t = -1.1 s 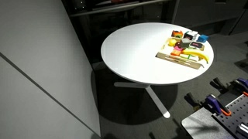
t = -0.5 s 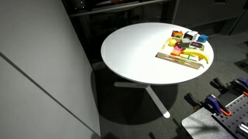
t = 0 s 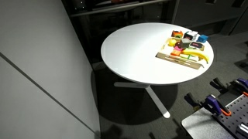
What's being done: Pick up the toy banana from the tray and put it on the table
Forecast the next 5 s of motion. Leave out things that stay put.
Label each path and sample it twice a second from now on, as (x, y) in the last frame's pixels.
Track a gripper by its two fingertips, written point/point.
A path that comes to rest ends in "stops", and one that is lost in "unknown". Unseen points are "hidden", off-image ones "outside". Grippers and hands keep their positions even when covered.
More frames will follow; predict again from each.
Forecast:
robot gripper: (208, 5)/(236, 7) (202, 13)/(226, 13) (196, 21)/(217, 20) (198, 26)/(215, 23) (203, 26)/(217, 23) (204, 28)/(218, 25) (203, 31)/(217, 28) (198, 38)/(210, 35) (193, 45)/(204, 41) (190, 51)/(199, 47) (190, 54)/(198, 49)

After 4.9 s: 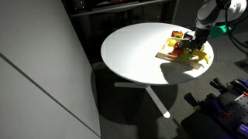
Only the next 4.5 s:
yellow toy banana: (196, 53) (195, 52) (193, 51) (190, 50) (183, 54) (181, 59) (182, 66) (181, 68) stops
robot gripper: (190, 54)/(198, 49) (190, 53)/(197, 49) (189, 53)/(195, 48) (187, 52)/(192, 47) (179, 56)/(184, 51) (178, 60)/(182, 55) (180, 61)/(185, 54) (183, 58)/(191, 51) (188, 53)/(198, 47) (192, 48)/(205, 43)

